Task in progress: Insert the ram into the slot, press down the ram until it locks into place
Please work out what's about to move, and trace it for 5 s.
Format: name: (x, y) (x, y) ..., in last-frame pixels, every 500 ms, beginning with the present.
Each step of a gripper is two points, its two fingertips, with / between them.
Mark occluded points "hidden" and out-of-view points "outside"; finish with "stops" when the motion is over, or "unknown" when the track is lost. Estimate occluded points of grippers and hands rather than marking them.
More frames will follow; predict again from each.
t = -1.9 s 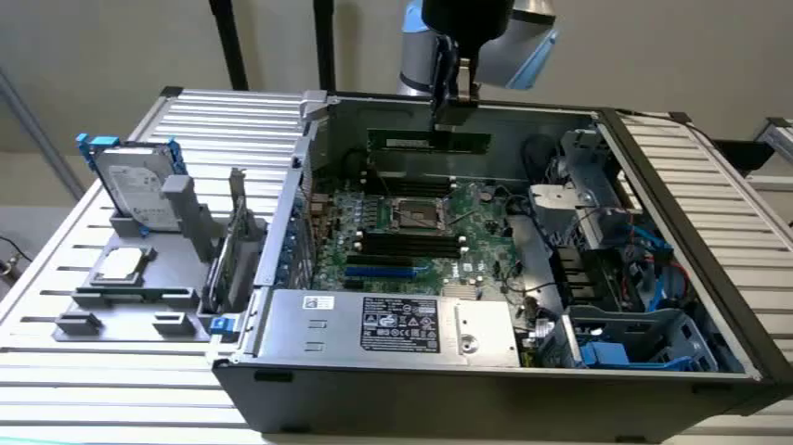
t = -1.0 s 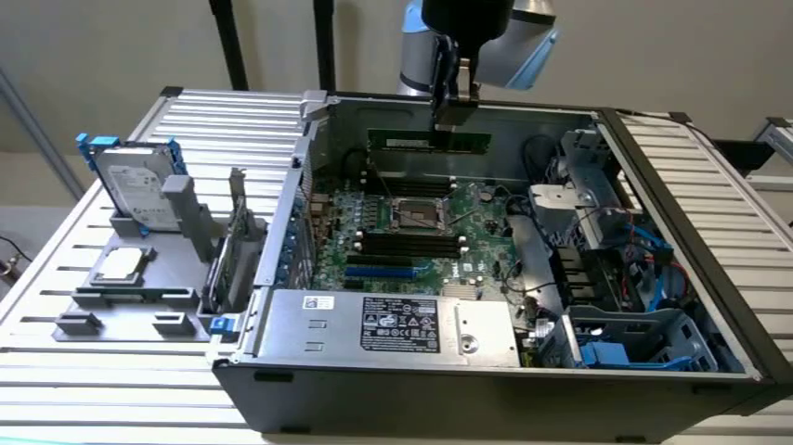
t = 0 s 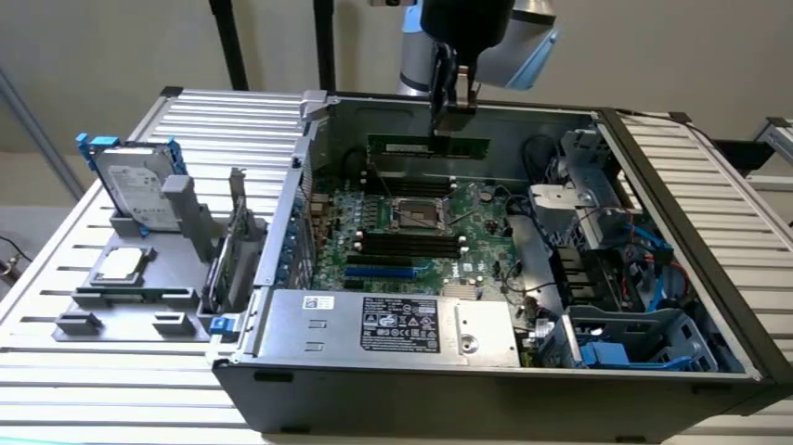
green RAM stick: (428, 147) (426, 153) (424, 159) (423, 166) (419, 173) (417, 180) (415, 187) (414, 193) (414, 199) (413, 206) (413, 212)
black robot gripper: (439, 150)/(439, 145) (437, 156)/(437, 151) (435, 162)/(435, 157) (434, 169)/(434, 164) (431, 177)/(431, 172) (428, 183)/(428, 178) (425, 190)/(425, 185) (424, 197)/(424, 192) (423, 203)/(423, 198) (423, 210)/(423, 205) (423, 215)/(423, 210)

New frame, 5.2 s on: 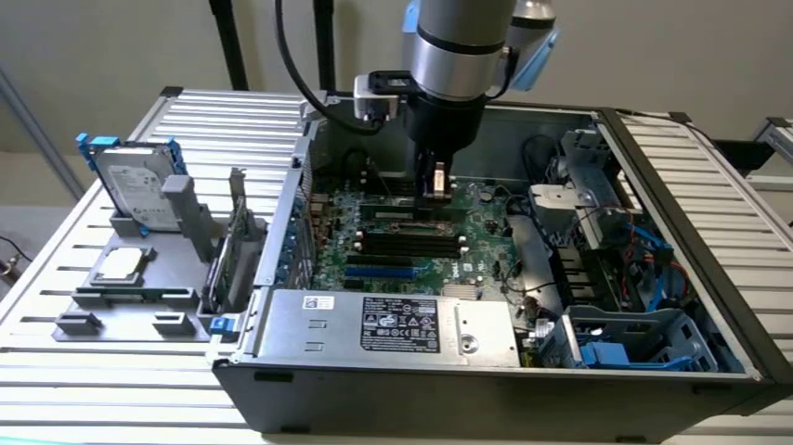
green RAM stick: (413, 214) (413, 219) (414, 225) (413, 230) stops
black robot gripper: (423, 218)/(423, 213) (423, 223)/(423, 218) (423, 228)/(423, 223) (423, 234)/(423, 229) stops

